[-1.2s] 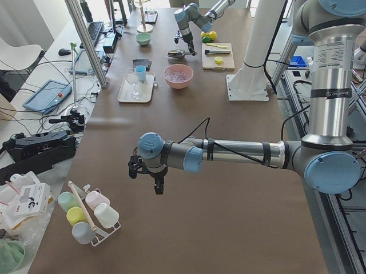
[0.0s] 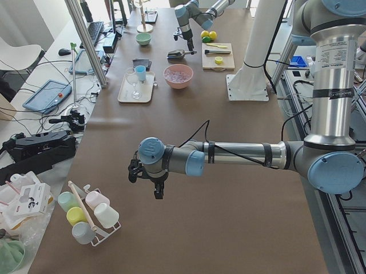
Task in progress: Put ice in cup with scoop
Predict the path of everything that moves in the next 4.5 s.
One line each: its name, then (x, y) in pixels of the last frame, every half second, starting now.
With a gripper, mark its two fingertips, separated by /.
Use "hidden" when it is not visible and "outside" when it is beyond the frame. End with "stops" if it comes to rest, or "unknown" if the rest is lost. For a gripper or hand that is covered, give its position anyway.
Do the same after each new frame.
robot's right gripper: (193, 52)/(192, 47) (186, 45)/(186, 39) (181, 31)/(179, 25) (184, 16)/(181, 10) (188, 5)/outside (188, 2)/outside stops

